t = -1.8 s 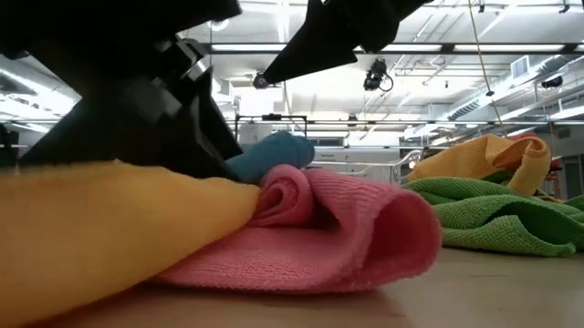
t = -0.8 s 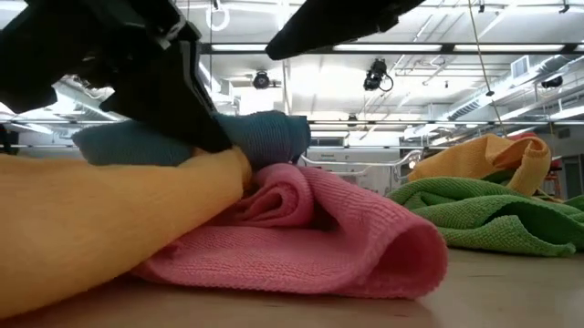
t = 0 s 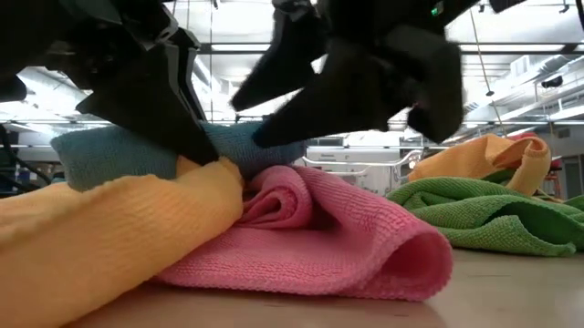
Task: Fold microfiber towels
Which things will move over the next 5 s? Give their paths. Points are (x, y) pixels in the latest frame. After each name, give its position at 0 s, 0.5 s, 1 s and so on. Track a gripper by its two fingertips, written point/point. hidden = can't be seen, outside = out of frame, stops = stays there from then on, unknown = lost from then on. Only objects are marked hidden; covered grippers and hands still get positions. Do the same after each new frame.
folded blue towel: (181, 155) (179, 155) (176, 152) (180, 132) (184, 120) (188, 114) (189, 114) (188, 115) (192, 114) (190, 120) (190, 113)
yellow towel with white tag: (97, 236) (96, 235) (97, 235) (108, 226) (115, 217) (118, 212) (118, 217) (117, 222) (117, 222) (137, 238) (143, 241)
robot's left gripper: (212, 157)/(210, 161) (212, 158)/(210, 161) (209, 156)/(205, 163) (207, 89)/(198, 90) (205, 88)/(201, 89) (213, 95)/(213, 98) (197, 100)/(190, 105) (190, 133)/(180, 150) (193, 150)/(184, 166) (184, 153)/(182, 155) (183, 142)/(180, 144)
robot's right gripper: (254, 142)/(234, 108) (244, 174)/(228, 141) (240, 162)/(235, 151) (242, 134)/(241, 131) (243, 107)/(242, 107) (245, 112)/(244, 112) (242, 112)/(242, 113) (239, 110)/(240, 111) (236, 106)/(236, 107) (239, 106)/(239, 108) (234, 33)/(234, 47)

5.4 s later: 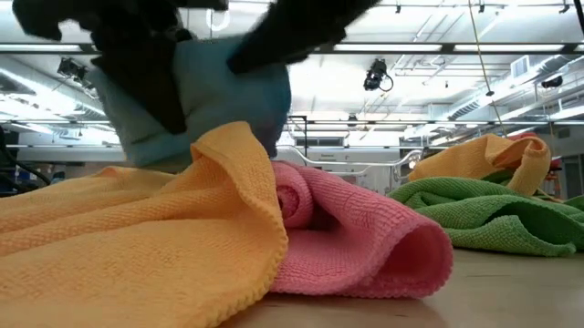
folded blue towel: (192, 104) (245, 94) (298, 84) (329, 97) (345, 124) (361, 149) (366, 151) (381, 150) (383, 156) (378, 166) (372, 176)
robot's left gripper: (185, 126)/(181, 127) (243, 120)/(239, 122) (300, 93)/(298, 95) (328, 104)/(325, 107) (346, 130)/(344, 132) (357, 147)/(355, 150) (362, 149)/(360, 152) (380, 147)/(379, 150) (376, 162)/(373, 165) (376, 170)/(367, 181) (373, 171)/(363, 183)
robot's right gripper: (237, 67)/(238, 74) (319, 37)/(312, 46) (367, 45)/(363, 53) (373, 66)/(372, 66) (383, 32)/(385, 35) stops

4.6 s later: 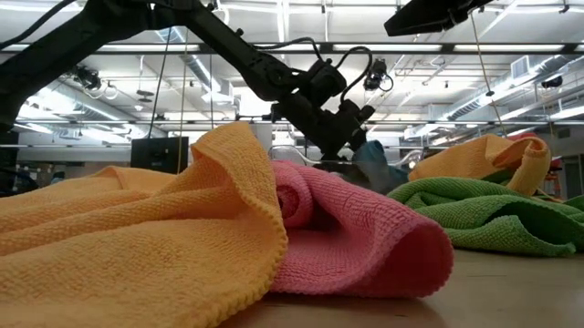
folded blue towel: (377, 168) (371, 178) (353, 184) hidden hidden hidden hidden hidden hidden hidden hidden
robot's left gripper: (376, 170)/(366, 182) (374, 165)/(364, 175) (357, 172)/(346, 180) (343, 184)/(331, 190) (326, 191)/(322, 193) (341, 188)/(338, 190) (355, 190)/(344, 197) (340, 173)/(324, 182) (314, 132)/(307, 135) (253, 131)/(248, 129) (226, 107)/(221, 107)
robot's right gripper: (384, 30)/(387, 35) (384, 30)/(387, 35) (383, 27)/(386, 33) (383, 29)/(386, 33) (384, 29)/(386, 33) (386, 24)/(388, 29) (386, 26)/(389, 31) (388, 29)/(390, 34) (404, 39)/(399, 46) (412, 64)/(399, 75) (395, 42)/(380, 61)

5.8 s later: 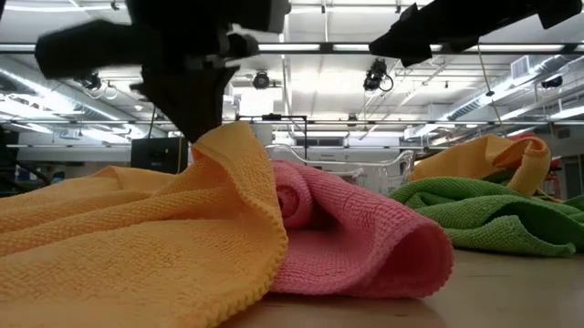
yellow towel with white tag: (144, 241) (144, 241) (144, 241) (144, 241) (144, 241) (144, 241) (139, 224) (132, 191) (144, 162) (169, 133) (197, 104)
robot's left gripper: (212, 160)/(211, 160) (182, 165)/(181, 166) (159, 163)/(152, 166) (112, 167)/(97, 173) (118, 170)/(91, 183) (114, 181)/(112, 182) (149, 99)/(148, 99) (196, 12)/(196, 12) outside outside outside
robot's right gripper: (388, 38)/(369, 51) (379, 48)/(364, 57) (343, 43)/(335, 55) (326, 51)/(320, 71) (342, 23)/(336, 48) (343, 27)/(338, 51) (279, 25)/(282, 48) (205, 16)/(224, 28) outside outside outside

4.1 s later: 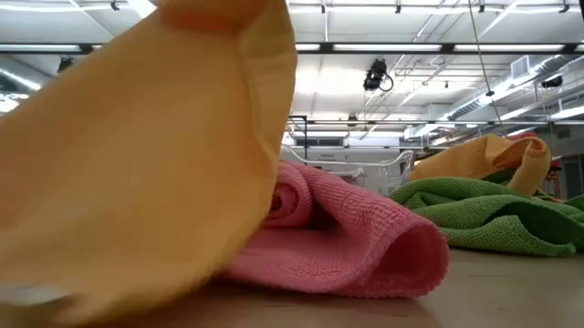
yellow towel with white tag: (146, 157) (174, 128) (203, 98) (197, 101) (191, 103) (202, 128) (258, 171) (313, 185) (326, 186) (337, 187) (339, 191)
pink towel: (302, 233) (305, 233) (308, 233) (308, 235) (307, 237) (305, 240) (304, 245) (305, 249) stops
robot's left gripper: outside outside outside outside outside outside (237, 71)/(237, 70) (229, 119)/(227, 120) (218, 125)/(210, 120) (216, 115)/(209, 107) (241, 124)/(233, 115)
robot's right gripper: outside outside outside outside outside outside (326, 76)/(325, 76) (345, 106)/(344, 106) (379, 74)/(376, 75) (492, 115)/(487, 115) (582, 192)/(540, 192)

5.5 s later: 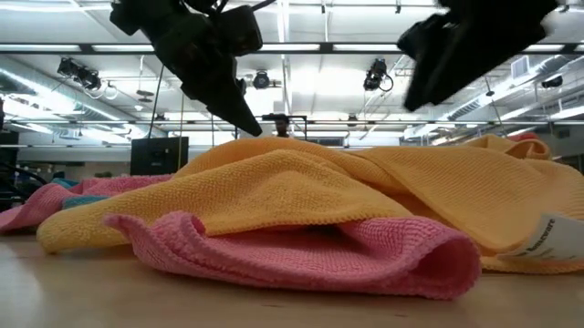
yellow towel with white tag: (342, 194) (342, 194) (342, 194) (348, 186) (357, 165) (349, 163) (337, 164) (337, 170) (341, 181) (344, 185) (345, 187)
robot's left gripper: (256, 136)/(252, 131) (240, 139)/(235, 134) (229, 144)/(224, 138) (243, 133)/(237, 127) (273, 176)/(273, 175) (278, 155)/(279, 157) (239, 136)/(239, 137) (204, 106)/(202, 105) (215, 98)/(208, 93) (223, 126)/(211, 125) (215, 151)/(198, 158)
robot's right gripper: (421, 106)/(402, 111) (345, 155)/(339, 147) (337, 173)/(334, 166) (323, 108)/(323, 108) (310, 54)/(309, 54) (314, 24)/(313, 24) (309, 36)/(308, 36) (344, 60)/(342, 61) (351, 129)/(339, 133) (410, 107)/(380, 116) (432, 166)/(409, 161)

